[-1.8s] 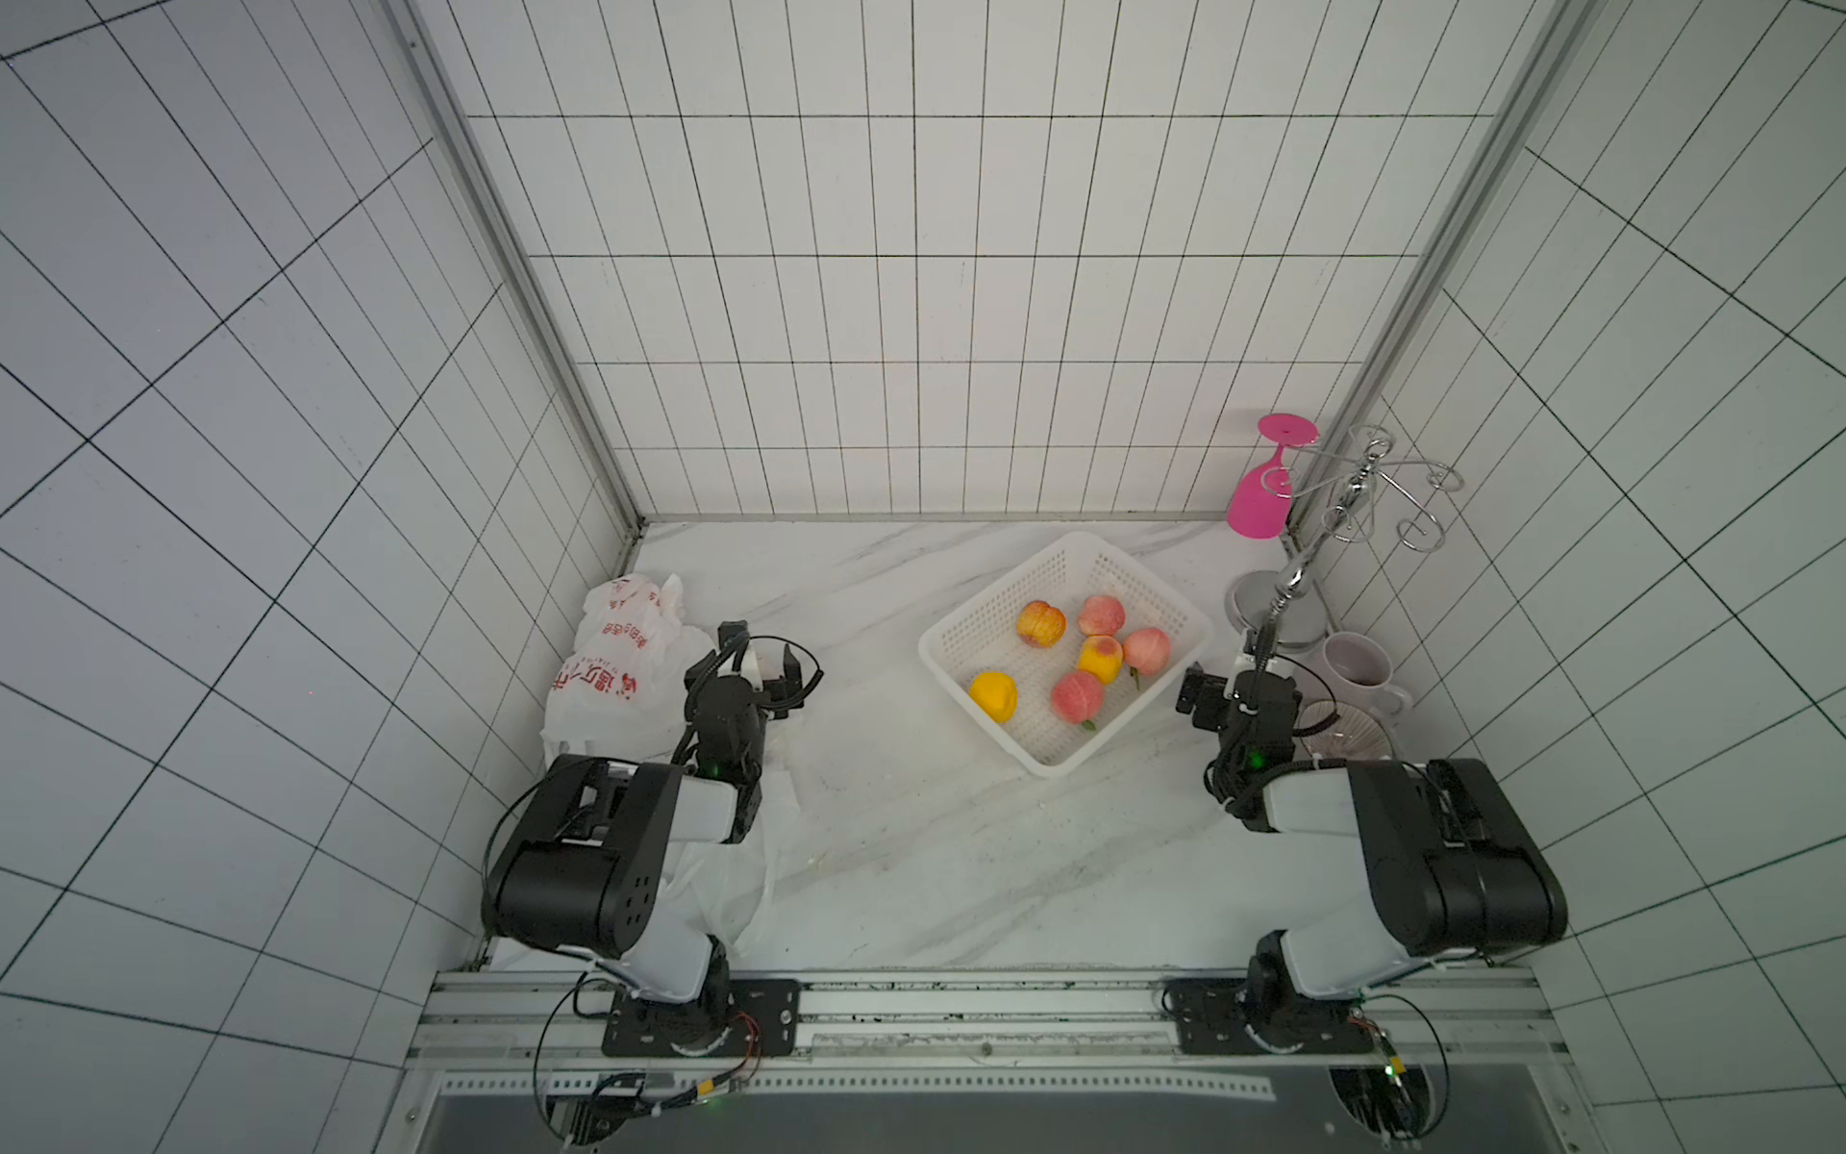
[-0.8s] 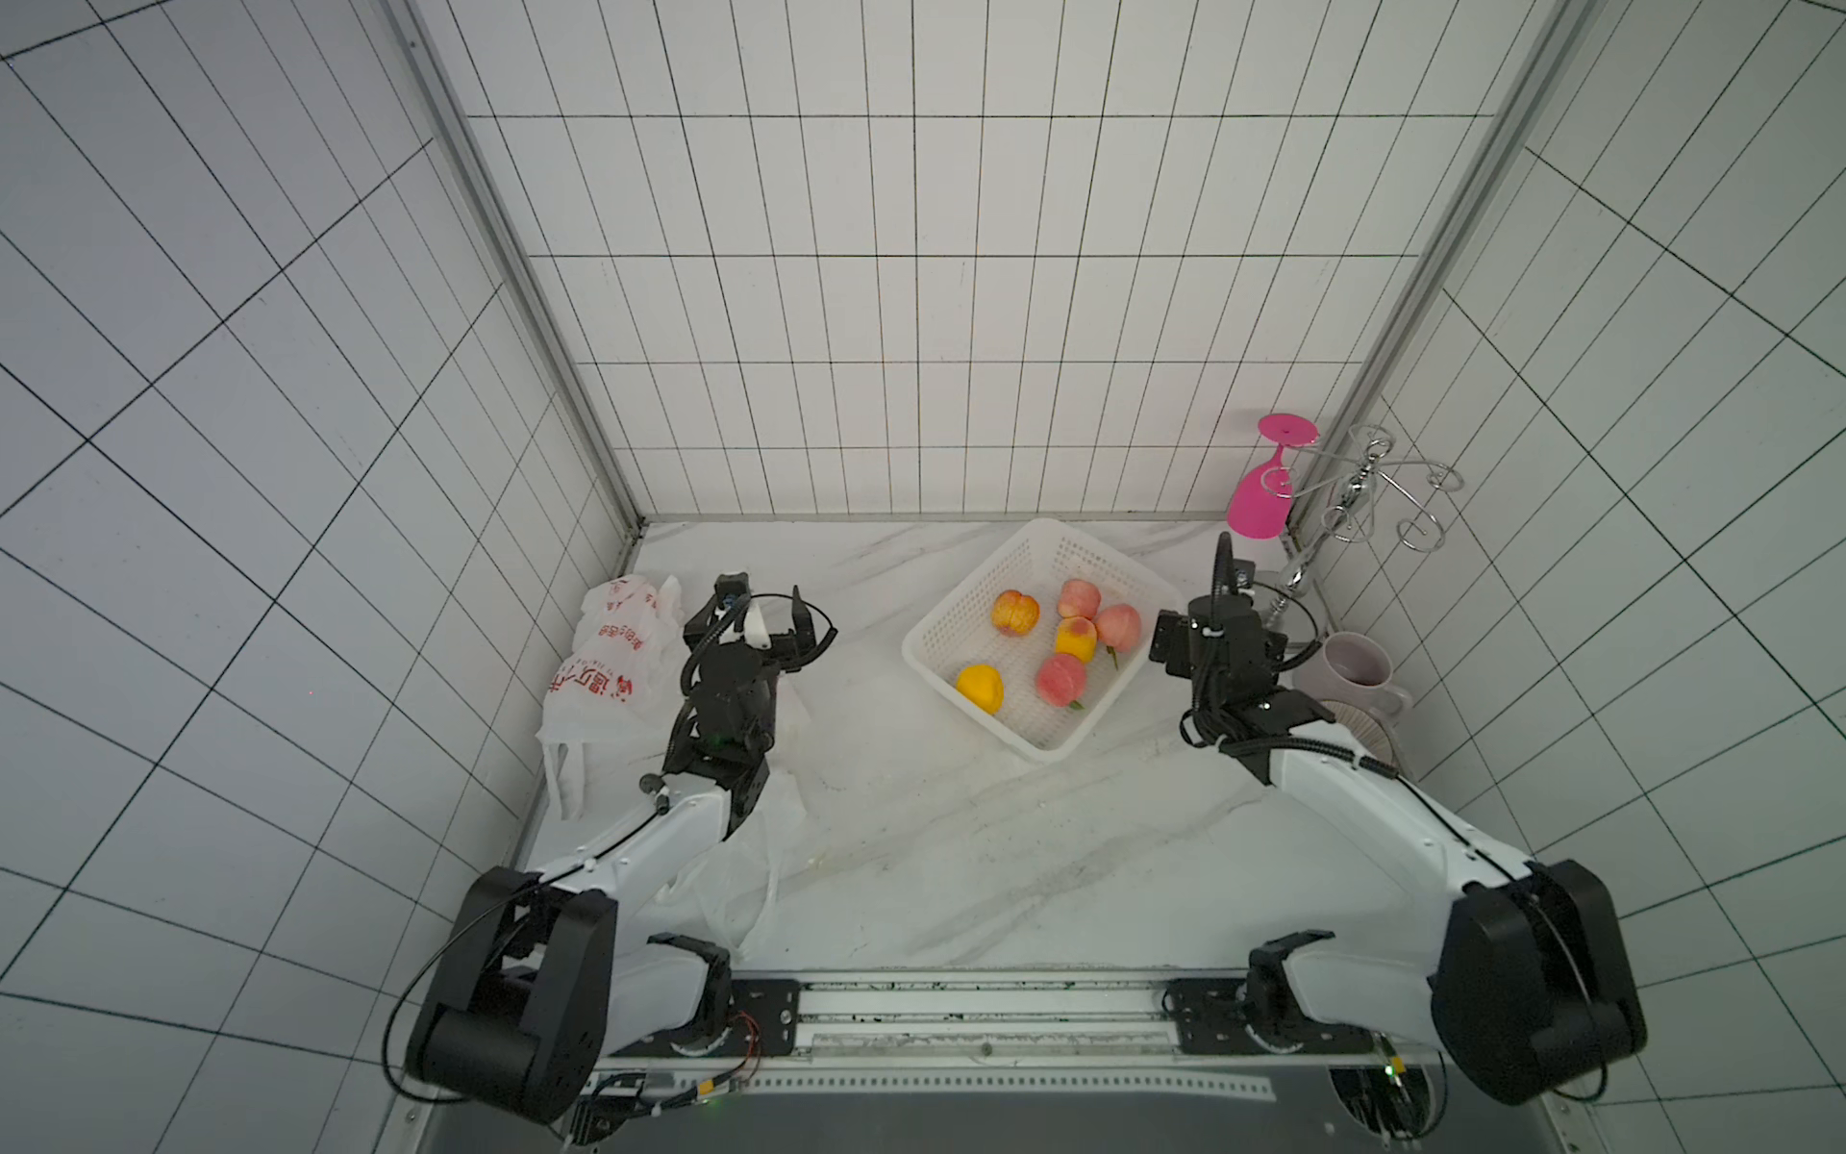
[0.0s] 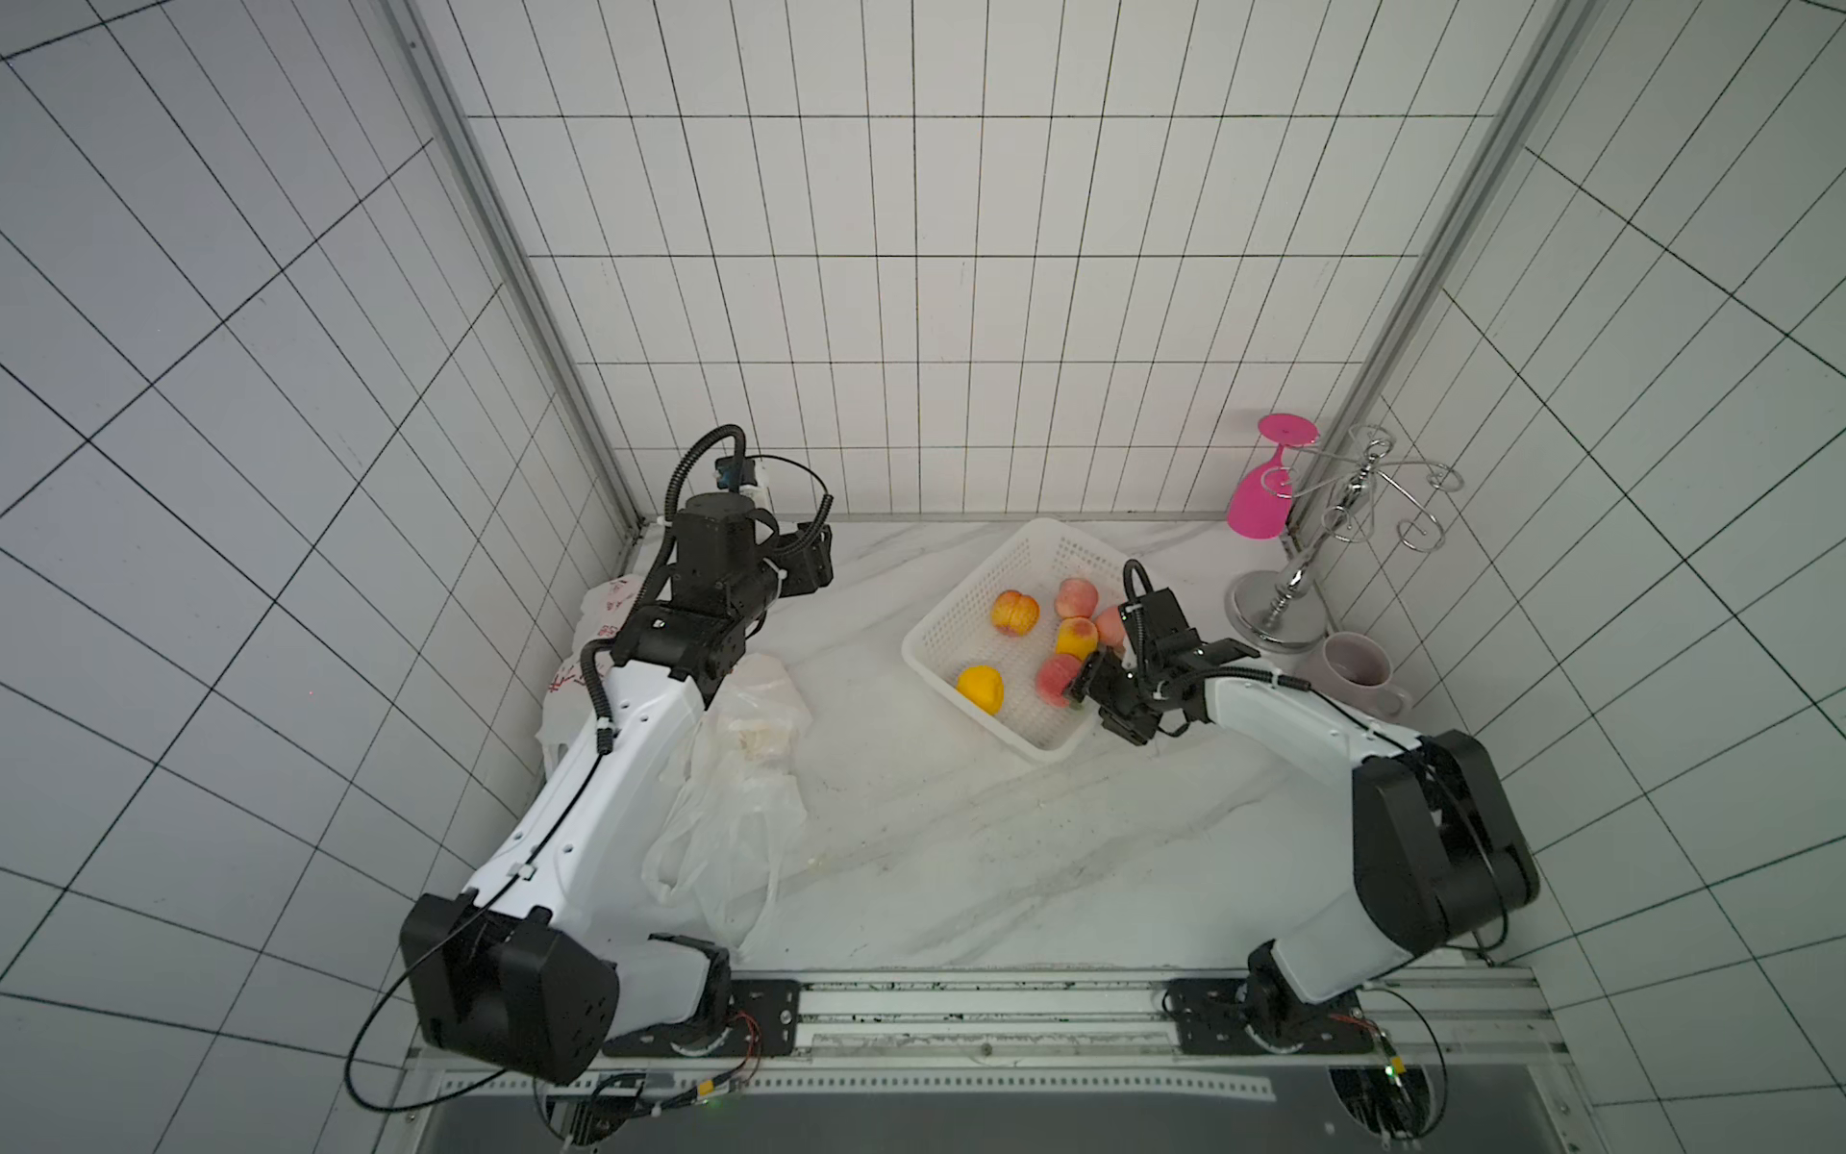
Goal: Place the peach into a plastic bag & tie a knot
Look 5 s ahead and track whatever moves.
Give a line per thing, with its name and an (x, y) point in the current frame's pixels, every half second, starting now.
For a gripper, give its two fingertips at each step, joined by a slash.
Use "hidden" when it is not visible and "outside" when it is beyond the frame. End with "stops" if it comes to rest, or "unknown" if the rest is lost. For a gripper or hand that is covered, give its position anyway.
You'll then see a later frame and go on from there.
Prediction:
white plastic basket: (1041, 638) (1038, 600) (1055, 600) stops
white plastic bag with cartoon print: (727, 793) (727, 793) (727, 793) (727, 791) (735, 780) (895, 681) (1003, 640) (1025, 612) (1033, 606) (1030, 620) (1027, 626)
yellow peach: (978, 687) (989, 649) (1015, 636) (1023, 630) (1015, 632) (1020, 630) hidden hidden hidden hidden hidden
pink peach: (1058, 678) (1050, 629) (1078, 631) (1087, 632) (1087, 632) hidden (1087, 632) (1087, 632) hidden hidden hidden
yellow peach with red blush: (1076, 638) (1050, 591) (1067, 591) (1070, 591) (1070, 591) (1070, 591) (1070, 591) hidden hidden hidden hidden
pink peach: (1076, 597) (1012, 554) (1028, 554) (1030, 554) (1030, 554) (1030, 554) hidden hidden hidden hidden hidden
pink peach: (1116, 626) (1082, 568) (1100, 569) (1105, 568) (1105, 568) hidden (1105, 568) hidden hidden hidden hidden
robot's left gripper: (775, 543)/(827, 534) (778, 535)/(830, 527) (724, 498)/(783, 485) (727, 484)/(790, 471) (749, 490)/(795, 482) (779, 504)/(829, 502) (849, 661)/(907, 667) (955, 736)/(991, 726) (926, 653)/(948, 628) (943, 588)/(981, 567) (912, 595)/(955, 582)
robot's right gripper: (1066, 690)/(1102, 718) (1134, 616)/(1142, 619) (914, 699)/(980, 682) (806, 845)/(857, 810) (788, 798)/(797, 793) (979, 676)/(979, 676) (1061, 658)/(1062, 659) (1069, 618)/(1069, 619) (1067, 609)/(1067, 609) (1031, 628)/(1031, 628) (1022, 624)/(1022, 625)

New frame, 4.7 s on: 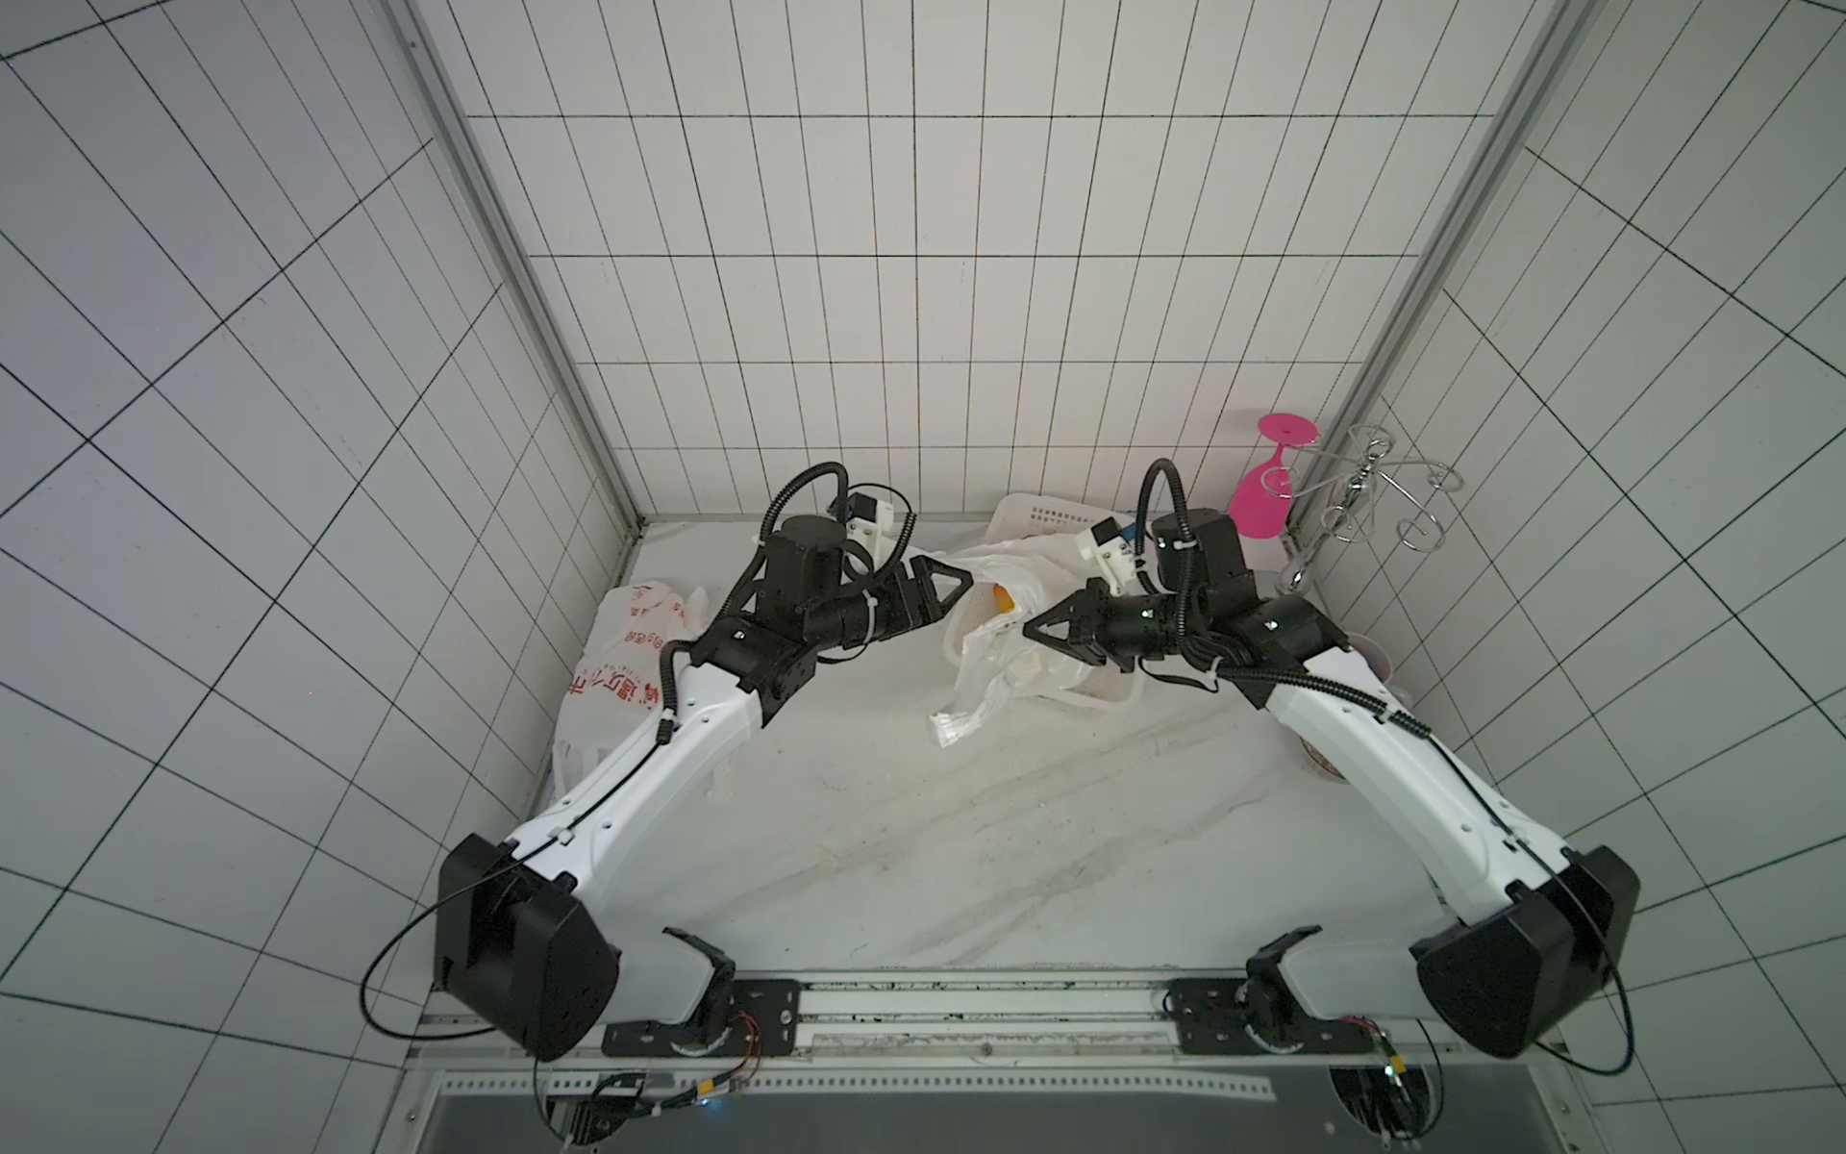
white plastic bag with cartoon print: (1027, 626) (1027, 626) (1020, 604) (959, 600) (923, 640) (952, 658) (929, 646) (929, 648) (950, 646) (959, 650) (951, 661)
yellow peach: hidden hidden hidden hidden (1024, 632) (1024, 632) (1024, 638) (1022, 636) (1085, 576) (1071, 559) (977, 596)
robot's left gripper: (932, 597)/(969, 582) (911, 583)/(951, 567) (909, 558)/(910, 558) (811, 501)/(811, 501) (843, 568)/(843, 568) (872, 565)/(872, 565) (827, 543)/(827, 543) (833, 544)/(833, 544) (841, 547)/(841, 547) (849, 543)/(849, 543) (878, 545)/(878, 545)
robot's right gripper: (1025, 630)/(1026, 630) (1023, 625)/(1023, 625) (1034, 618)/(1034, 618) (1044, 610)/(1044, 610) (964, 623)/(965, 623) (1048, 572)/(1076, 589) (1030, 654)/(1076, 665) (990, 625)/(1041, 634) (1034, 584)/(1070, 592) (1131, 577)/(1172, 587) (964, 599)/(1001, 596)

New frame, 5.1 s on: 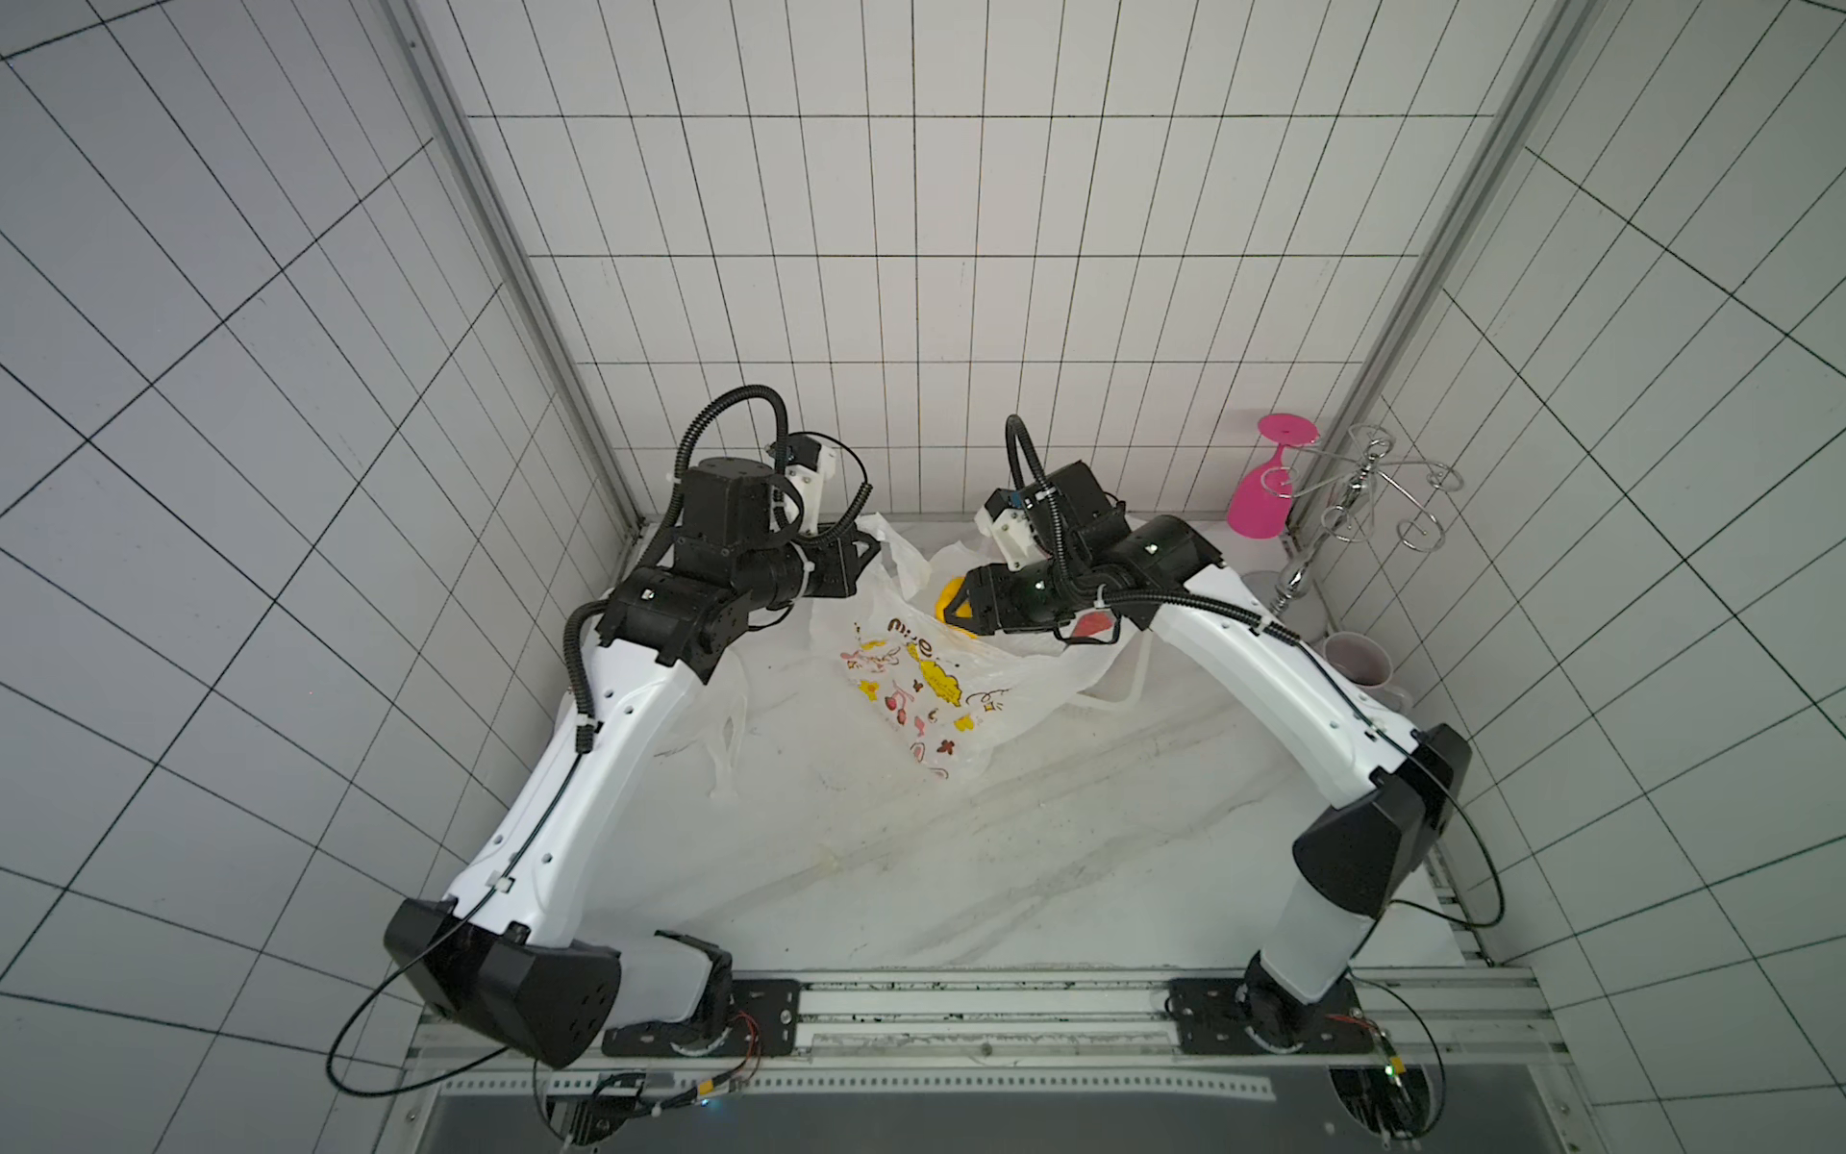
white plastic bag with cartoon print: (949, 664) (952, 670) (945, 672) (954, 669) (952, 666) (949, 664) (951, 662) (950, 669) (934, 704) stops
pink peach: (1093, 632) (1093, 632) hidden (1096, 635) (1098, 636) (1099, 638) hidden (1039, 574) (972, 609) (949, 678) hidden
robot's left gripper: (880, 546)/(880, 546) (886, 573)/(886, 573) (866, 575)/(866, 575) (798, 580)/(798, 580) (805, 579)/(805, 579) (823, 582)/(823, 582) (827, 578)/(827, 578) (880, 571)/(880, 571) (882, 601)/(882, 601) (872, 606)/(872, 606) (856, 607)/(856, 607)
robot's right gripper: (949, 617)/(984, 617) (920, 655)/(952, 662) (940, 666)/(993, 669) (1105, 553)/(1155, 571) (1073, 642)/(1130, 650) (1072, 640)/(1113, 643) (1088, 555)/(1128, 565) (960, 610)/(995, 612) (947, 608)/(978, 619) (916, 693)/(951, 697) (942, 668)/(995, 669)

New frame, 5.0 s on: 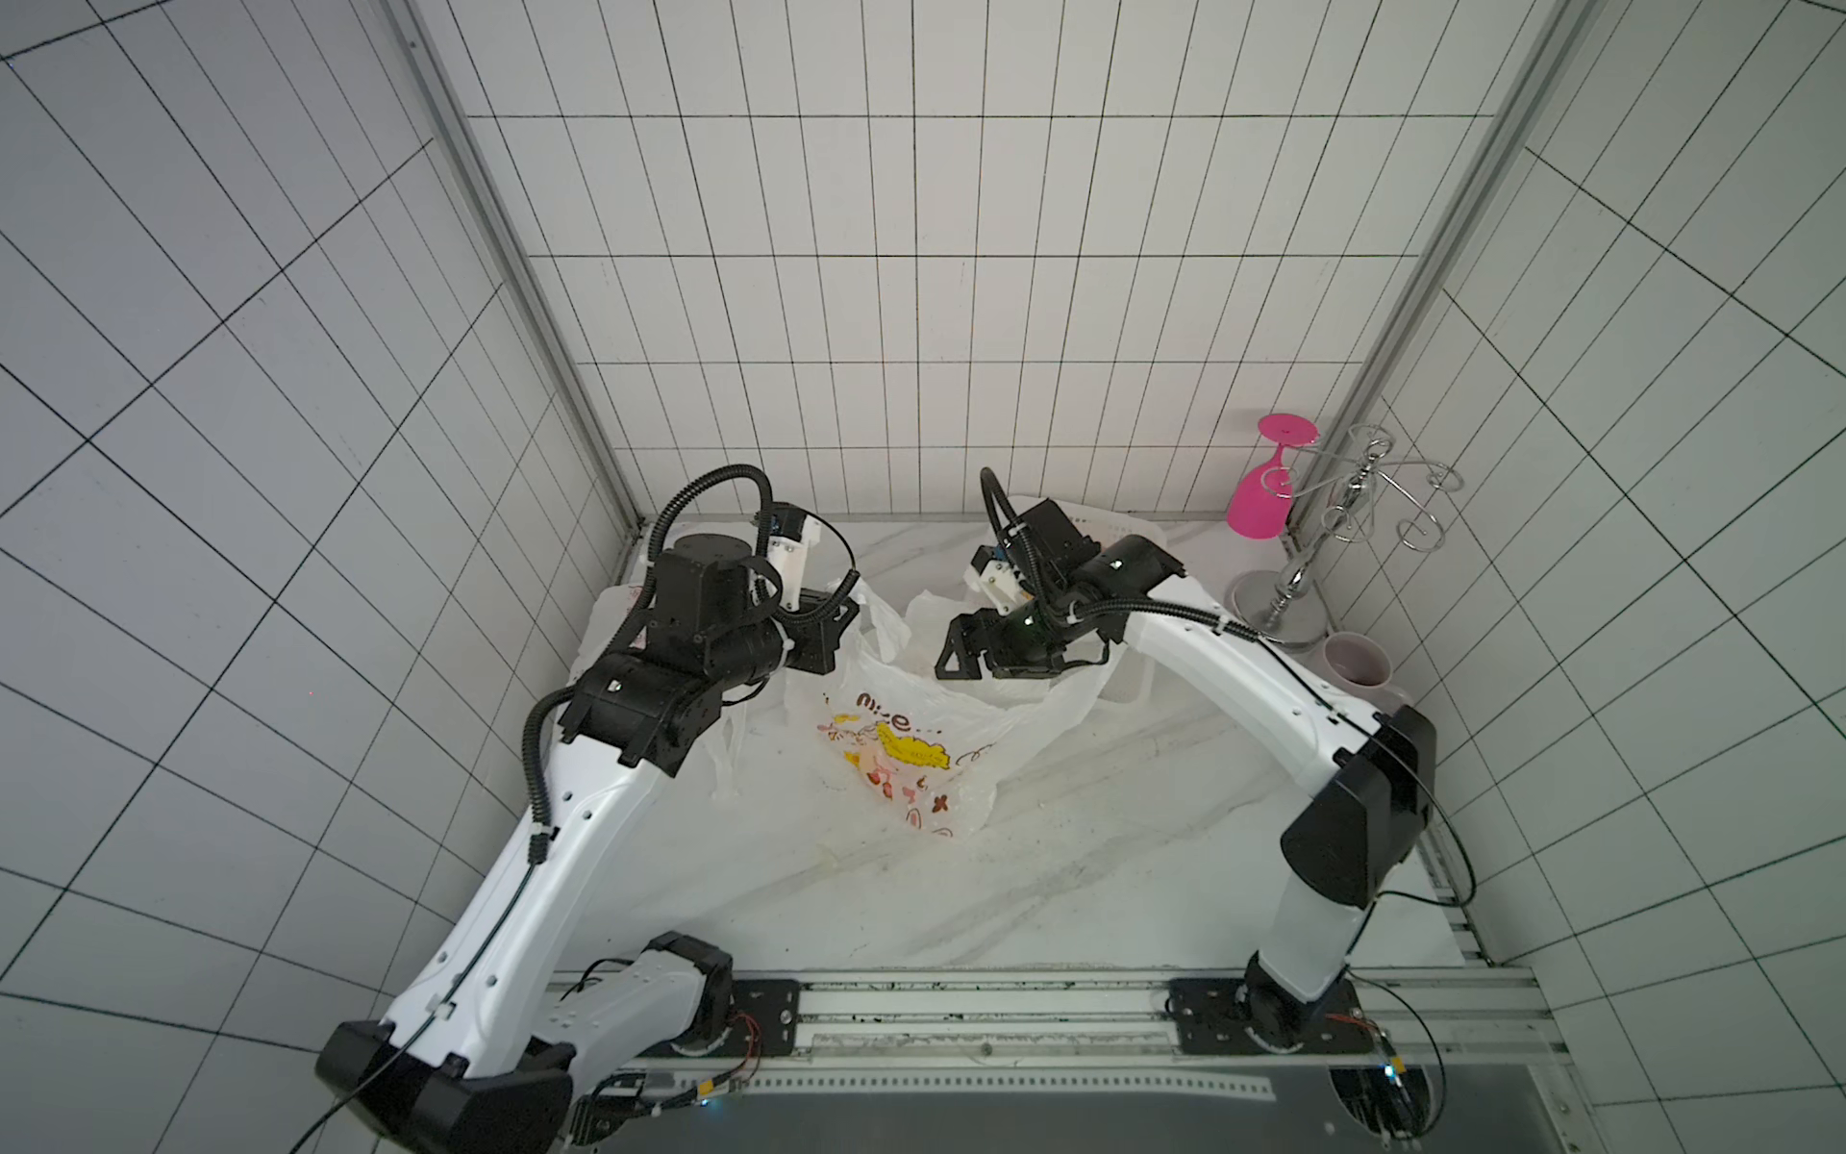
white plastic bag with cartoon print: (932, 715) (930, 709) (917, 704) (926, 704) (928, 704) (939, 701) (961, 701) (966, 704) (958, 704) (955, 704) (997, 664)
yellow peach with red blush: hidden (1073, 594) (1073, 594) hidden (1073, 557) (1093, 518) (972, 658) hidden hidden hidden hidden
robot's left gripper: (856, 607)/(856, 607) (796, 608)/(796, 608) (781, 603)/(781, 603) (798, 600)/(798, 600) (804, 600)/(804, 600) (851, 595)/(851, 595) (872, 583)/(872, 583) (872, 597)/(872, 597) (862, 592)/(862, 592) (866, 593)/(866, 593) (842, 573)/(842, 573)
robot's right gripper: (942, 668)/(995, 669) (1078, 532)/(1139, 538) (1065, 589)/(1121, 597) (1046, 593)/(1095, 605) (1054, 565)/(1088, 574) (1080, 504)/(1118, 515) (952, 658)/(987, 657) (937, 687)/(994, 684) (1090, 657)/(1173, 670) (1077, 667)/(1118, 682) (1138, 570)/(1146, 571)

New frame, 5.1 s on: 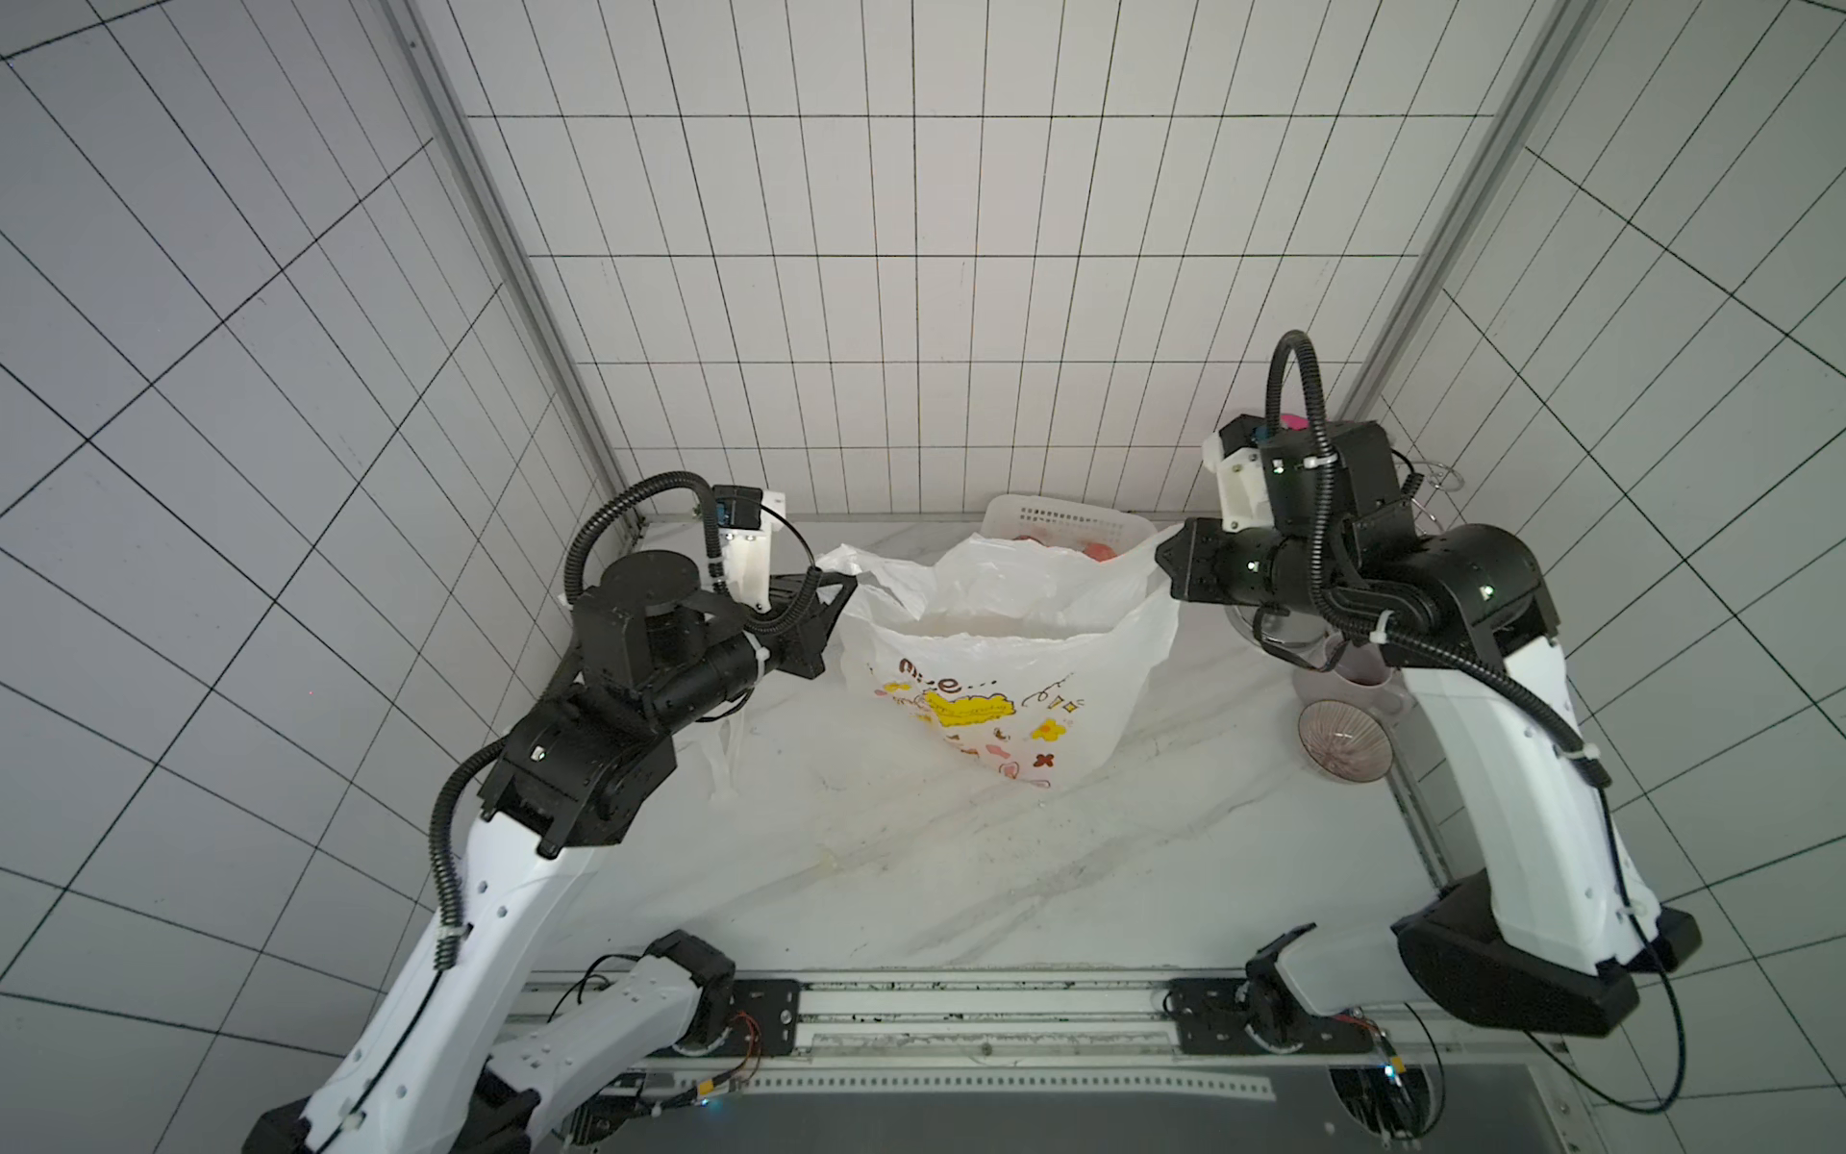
white plastic bag with cartoon print: (1010, 652) (1044, 687) (1056, 710) (1056, 712) (1052, 715) (1050, 715) (1058, 715) (1061, 724) (1056, 724) (1024, 710) (995, 699)
robot's left gripper: (857, 581)/(857, 581) (981, 641)/(981, 641) (986, 608)/(986, 608) (984, 607)/(984, 607) (988, 616)/(988, 616) (980, 619)/(980, 619) (952, 618)/(981, 640) (978, 598)/(1003, 647) (1009, 616)/(1016, 632) (977, 609)/(977, 609) (941, 590)/(941, 590)
robot's right gripper: (1161, 553)/(1169, 554) (1175, 570)/(1199, 571) (1179, 579)/(1243, 571) (1041, 611)/(1073, 598) (988, 624)/(1012, 603) (986, 616)/(992, 610) (1007, 568)/(1009, 565) (984, 572)/(985, 570) (966, 564)/(967, 563) (1065, 526)/(1085, 515) (1189, 609)/(1234, 623)

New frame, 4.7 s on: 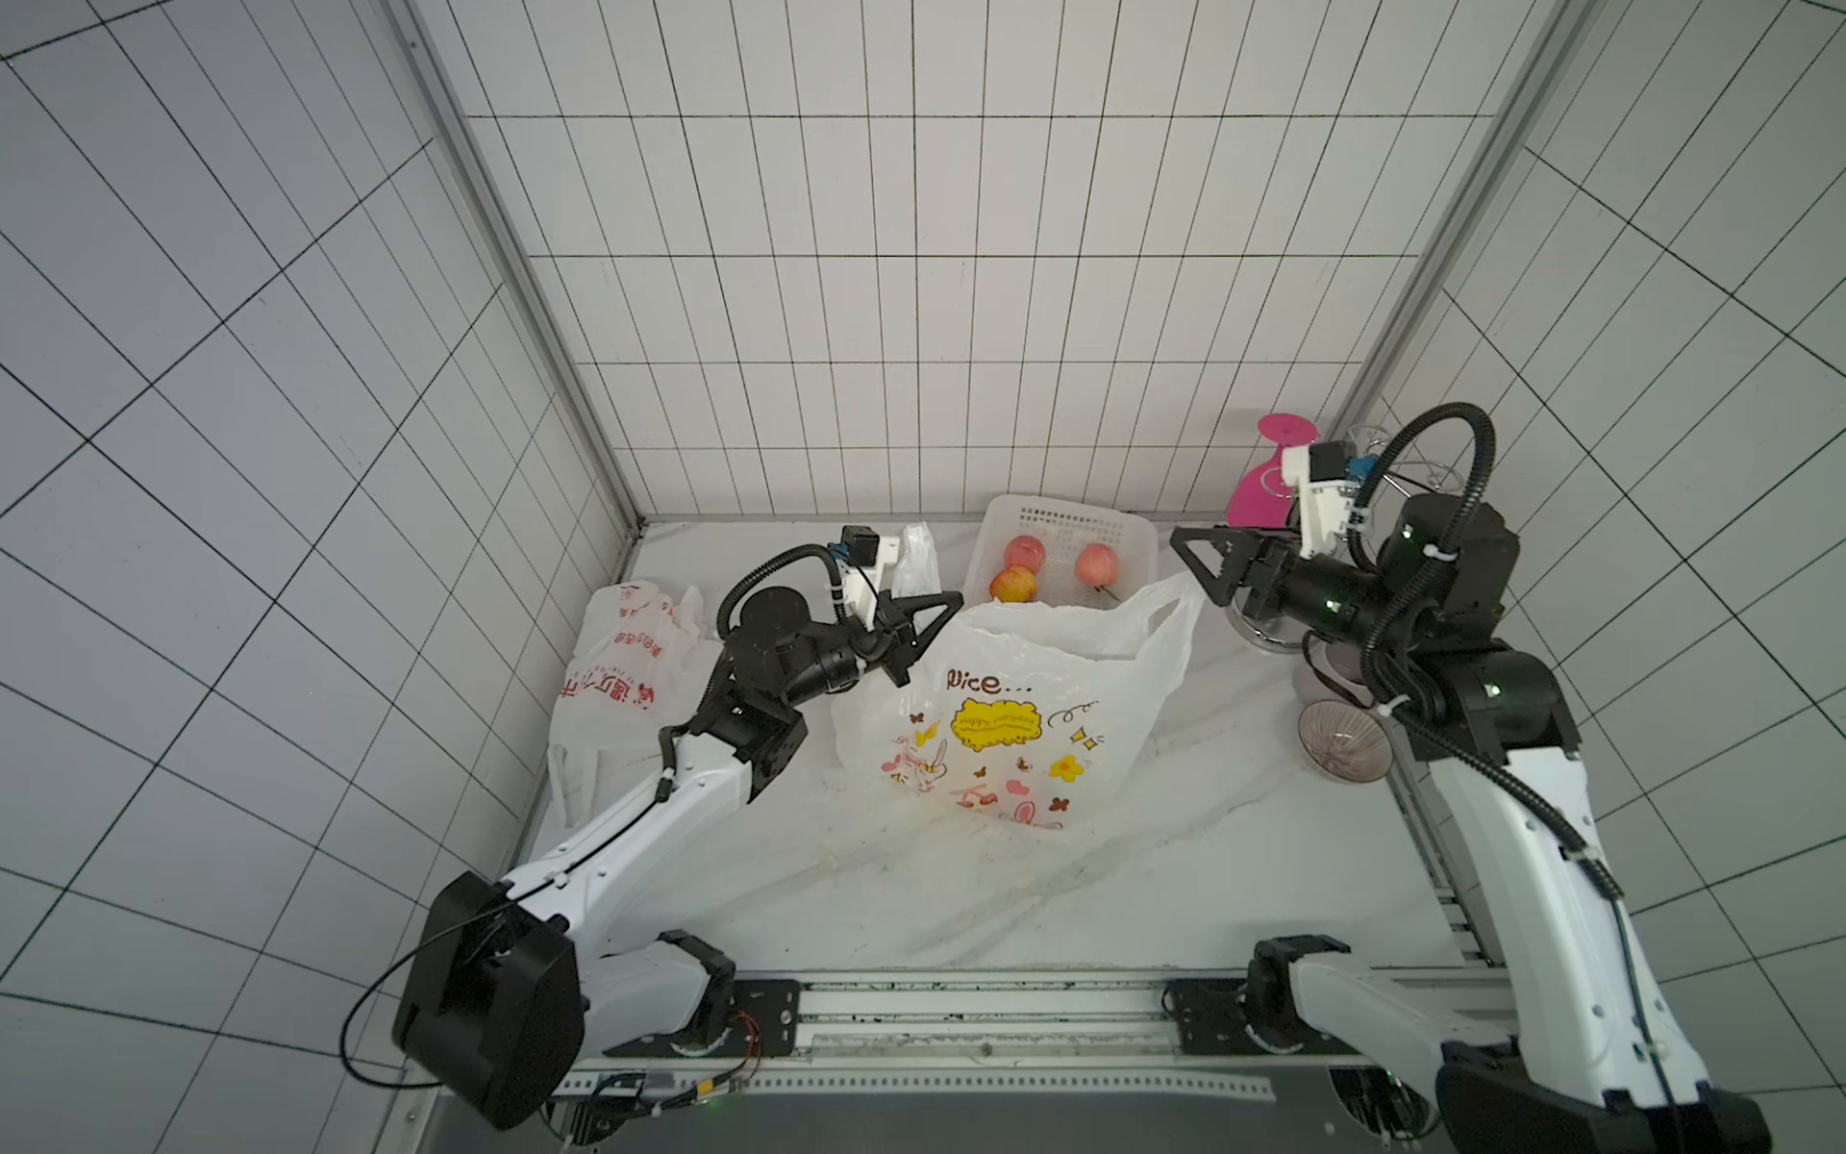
white plastic bag with cartoon print: (1004, 704) (989, 695) (981, 704) (975, 708) (969, 710) (975, 710) (967, 724) (963, 728) stops
robot's left gripper: (959, 597)/(959, 597) (940, 593)/(940, 593) (947, 619)/(947, 619) (953, 636)/(953, 636) (950, 640)/(950, 640) (928, 626)/(928, 626) (949, 647)/(949, 647) (937, 638)/(937, 638) (943, 647)/(943, 647) (949, 669)/(949, 669) (953, 671)/(953, 671)
robot's right gripper: (1173, 538)/(1208, 538) (1169, 637)/(1209, 653) (1123, 610)/(1151, 617) (1102, 621)/(1124, 622) (1082, 624)/(1091, 624) (1096, 635)/(1096, 634) (1087, 664)/(1110, 656) (1121, 668)/(1146, 667) (1114, 670)/(1135, 676) (1069, 658)/(1083, 663) (1025, 627)/(1030, 633)

